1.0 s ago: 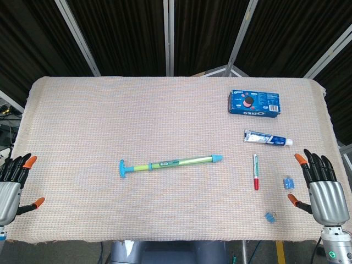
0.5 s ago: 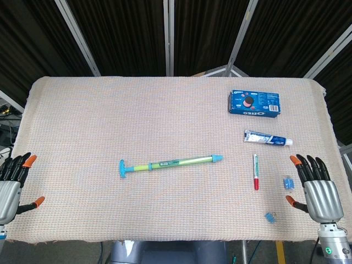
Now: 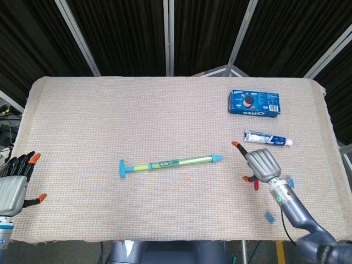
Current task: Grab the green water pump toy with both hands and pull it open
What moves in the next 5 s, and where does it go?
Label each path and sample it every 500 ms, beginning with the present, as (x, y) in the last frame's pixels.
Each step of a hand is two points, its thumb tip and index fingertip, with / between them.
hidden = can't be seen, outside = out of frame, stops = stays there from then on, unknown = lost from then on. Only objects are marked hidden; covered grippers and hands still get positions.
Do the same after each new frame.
green water pump toy: (171, 163) (171, 163) (171, 163) (171, 164) (171, 165) (178, 168) (178, 169) (175, 169) (174, 170) (175, 169) (175, 166)
left robot hand: (46, 195)/(40, 154) (45, 194)/(39, 153) (46, 193)/(40, 153) (48, 193)/(43, 153) (55, 193)/(53, 153) (92, 184)/(98, 153) (119, 179)/(126, 161) (128, 178)/(133, 166) (131, 179)/(135, 168) (132, 180)/(135, 171) (130, 176)/(131, 169)
right robot hand: (244, 178)/(233, 142) (212, 171)/(201, 148) (202, 170)/(193, 153) (199, 168)/(192, 156) (199, 169)/(194, 159) (204, 171)/(200, 162) (204, 172)/(200, 163) (201, 172)/(197, 163) (200, 172)/(196, 163) (201, 171)/(197, 163) (202, 169)/(199, 160)

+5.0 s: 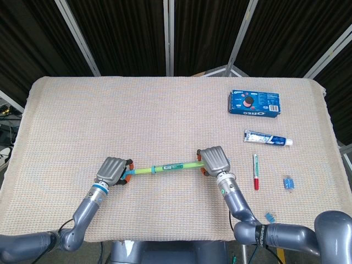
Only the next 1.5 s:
green water pump toy: (175, 166) (175, 161) (176, 158) (177, 154)
left robot hand: (130, 176)/(131, 169) (117, 170)/(119, 163) (105, 168)/(106, 161) (97, 166)/(99, 159)
right robot hand: (202, 169)/(199, 160) (213, 163)/(211, 153) (227, 158)/(225, 149) (236, 154)/(235, 145)

